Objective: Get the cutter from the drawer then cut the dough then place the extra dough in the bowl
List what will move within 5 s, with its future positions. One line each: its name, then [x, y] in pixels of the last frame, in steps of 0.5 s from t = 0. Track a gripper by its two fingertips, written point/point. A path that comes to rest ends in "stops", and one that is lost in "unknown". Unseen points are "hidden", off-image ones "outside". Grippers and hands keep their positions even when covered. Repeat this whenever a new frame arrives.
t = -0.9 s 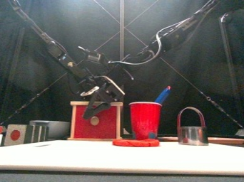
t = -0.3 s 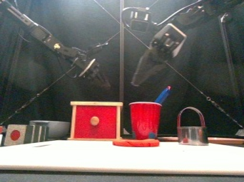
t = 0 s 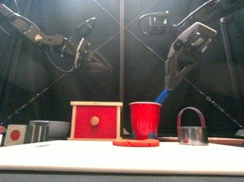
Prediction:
round metal cutter with handle: [193, 128] [193, 128] [193, 128] [168, 124] [143, 119] [136, 121] [134, 122] stops
robot's left gripper: [107, 66]/[109, 62] [99, 59]/[98, 51] [95, 63]/[93, 56] [89, 71]/[87, 64] [83, 78]/[82, 72] [82, 79]/[81, 73] [82, 79]/[80, 72] [86, 80]/[85, 73] [108, 80]/[107, 70] [113, 94]/[115, 87] [114, 105]/[117, 100]
robot's right gripper: [175, 83]/[170, 87] [199, 104]/[185, 107] [190, 109]/[184, 111] [156, 86]/[153, 88] [137, 97]/[136, 98] [135, 97]/[133, 99] [135, 102]/[132, 103] [136, 82]/[130, 90] [158, 64]/[146, 73] [155, 93]/[142, 98] [148, 98]/[137, 102]

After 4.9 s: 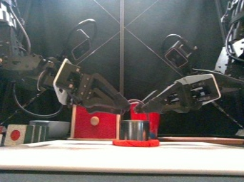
robot's left gripper: [113, 104]/[116, 100] [115, 104]/[119, 99] [117, 104]/[120, 100] [117, 104]/[120, 100] [116, 106]/[117, 104] [113, 112]/[114, 110] [110, 117]/[110, 116] [106, 130]/[107, 130] [105, 135]/[106, 134] [105, 136]/[106, 135] [110, 121]/[112, 117]
robot's right gripper: [149, 99]/[138, 103] [145, 103]/[139, 108] [151, 97]/[142, 103] [149, 98]/[142, 102] [148, 110]/[143, 113] [145, 110]/[141, 112] [144, 111]/[141, 112] [146, 121]/[144, 122] [148, 127]/[146, 128] [148, 127]/[146, 128] [147, 122]/[144, 124]

